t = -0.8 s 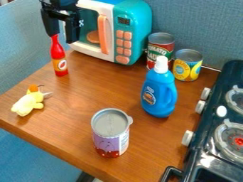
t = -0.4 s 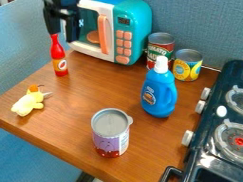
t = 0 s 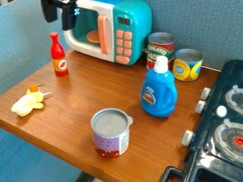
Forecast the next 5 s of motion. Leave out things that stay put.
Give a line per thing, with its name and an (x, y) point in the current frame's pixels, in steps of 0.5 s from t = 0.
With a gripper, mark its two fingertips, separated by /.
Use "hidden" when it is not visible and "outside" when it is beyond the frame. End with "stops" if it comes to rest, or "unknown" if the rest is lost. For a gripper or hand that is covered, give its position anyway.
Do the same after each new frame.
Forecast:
red ketchup bottle: (58, 56) (58, 56) (58, 56) (58, 56) (57, 55) (57, 45) (66, 52) (58, 69) (54, 80) (55, 92) (56, 99)
black robot gripper: (52, 21)/(68, 29) (50, 26)/(66, 34) (48, 31)/(64, 39) (48, 34)/(61, 40) (48, 38)/(56, 42) (47, 29)/(55, 32) (54, 35)/(63, 37) (46, 50)/(55, 54) (43, 60)/(52, 65) (44, 72)/(54, 76) (46, 79)/(55, 84)

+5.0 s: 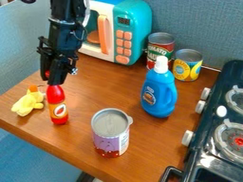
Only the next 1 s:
black robot gripper: (46, 79)/(55, 84) (44, 80)/(57, 88) (44, 68)/(60, 77)

